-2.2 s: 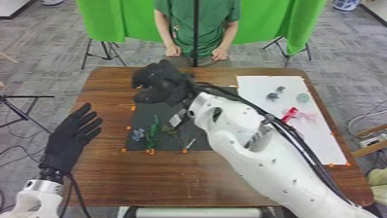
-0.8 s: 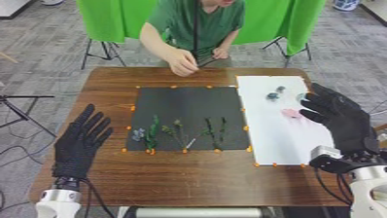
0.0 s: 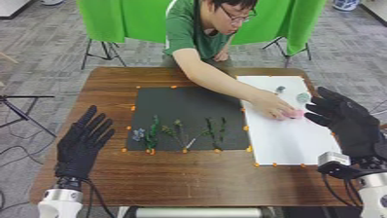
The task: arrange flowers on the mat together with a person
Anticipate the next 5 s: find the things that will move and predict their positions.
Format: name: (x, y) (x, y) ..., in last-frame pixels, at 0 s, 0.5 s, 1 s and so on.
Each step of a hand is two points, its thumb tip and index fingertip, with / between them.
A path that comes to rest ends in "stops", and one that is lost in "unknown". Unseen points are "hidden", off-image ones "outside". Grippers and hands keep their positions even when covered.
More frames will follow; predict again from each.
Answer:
large pink flower: (293, 113) (240, 105) (160, 97) (157, 105) stops
left robot hand: (113, 131)/(94, 107) (114, 131)/(97, 107) (115, 131)/(99, 108) (109, 133)/(91, 108) (107, 132)/(89, 108) (99, 132)/(81, 108) (95, 132)/(78, 108) (97, 131)/(80, 107) stops
right robot hand: (305, 115)/(318, 89) (299, 116)/(310, 91) (287, 117)/(294, 91) (285, 115)/(292, 90) (280, 111)/(287, 86) (275, 105)/(273, 83) (289, 104)/(286, 86) (316, 109)/(321, 91) (314, 114)/(319, 104) (304, 114)/(308, 105) (295, 113)/(297, 106)
human hand on the left: (285, 114)/(296, 113) (236, 104)/(242, 106) (160, 94)/(158, 99) (158, 71)/(154, 78) (171, 38)/(168, 43) (179, 51)/(176, 55) stops

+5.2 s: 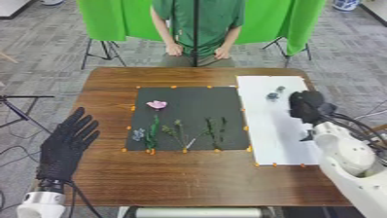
left robot hand: (99, 132)/(82, 108) (101, 132)/(85, 108) (104, 132)/(89, 108) (106, 132)/(92, 109) (107, 132)/(93, 109) (107, 132)/(94, 109) (106, 132)/(91, 109) (110, 132)/(96, 109) (115, 132)/(101, 109) stops
right robot hand: (291, 113)/(292, 106) (243, 117)/(242, 109) (194, 121)/(192, 113) (165, 123)/(161, 115) (165, 123)/(160, 114) (175, 119)/(168, 107) (225, 99)/(217, 86) (282, 89)/(282, 70) (289, 108)/(296, 86) (284, 114)/(292, 93) (283, 115)/(291, 94)
human hand on the left: (182, 50)/(179, 55) (181, 50)/(178, 55) (180, 50)/(177, 55) (179, 50)/(176, 54) (180, 50)/(177, 54) (179, 50)/(176, 54) (178, 49)/(175, 54) (156, 42)/(152, 49) (243, 75)/(246, 72) (259, 94)/(263, 93) (217, 115)/(222, 117)

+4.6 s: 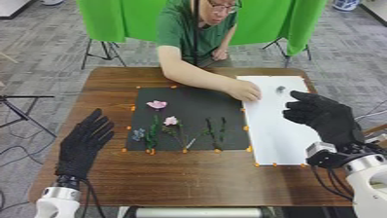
right robot hand: (284, 115)/(291, 93) (283, 116)/(291, 94) (282, 116)/(288, 95) (279, 115)/(286, 95) (269, 110)/(267, 90) (276, 97)/(275, 72) (287, 97)/(288, 75) (297, 100)/(302, 85) (301, 103)/(308, 92) (297, 103)/(305, 94) (297, 101)/(302, 94)
human hand on the left: (256, 96)/(261, 97) (207, 119)/(213, 122) (181, 82)/(187, 85) (178, 48)/(177, 54) (181, 46)/(178, 52) stops

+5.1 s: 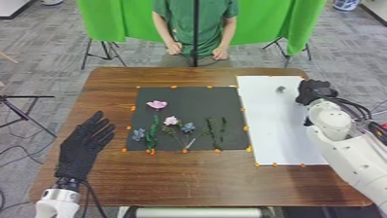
round light blue flower: hidden hidden (214, 94) (216, 109) (215, 113) stops
small dark blue flower: (281, 90) (281, 90) (281, 90) (281, 90) (281, 90) (281, 90) (281, 90) (281, 90) (281, 90) (241, 120) (230, 128)
left robot hand: (113, 134)/(101, 113) (113, 134)/(101, 113) (113, 134)/(102, 113) (114, 134)/(102, 113) (114, 134)/(102, 113) (114, 135)/(102, 113) (112, 134)/(99, 112) (112, 133)/(96, 111) (115, 134)/(101, 111) (109, 133)/(95, 110) (107, 134)/(93, 110)
right robot hand: (297, 101)/(301, 93) (256, 99)/(256, 91) (215, 97)/(211, 88) (216, 109)/(212, 101) (213, 111)/(212, 103) (210, 106)/(209, 95) (259, 76)/(249, 61) (288, 104)/(298, 76) (279, 116)/(290, 88) (272, 118)/(282, 90) (268, 115)/(276, 88)
human hand on the left: (182, 48)/(179, 53) (182, 48)/(179, 53) (182, 48)/(179, 53) (182, 48)/(179, 53) (182, 48)/(179, 53) (182, 48)/(179, 53) (181, 47)/(179, 53) (264, 47)/(270, 42) (279, 81)/(286, 78) (241, 117)/(248, 118) (263, 77)/(272, 77)

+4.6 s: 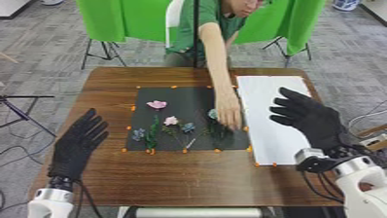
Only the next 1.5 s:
right robot hand: (271, 117)/(281, 90) (267, 114)/(275, 87) (265, 112)/(273, 85) (269, 111)/(278, 83)
human hand on the left: (230, 124)/(238, 127) (271, 65)/(281, 65) (220, 32)/(224, 36) (180, 40)/(178, 46)

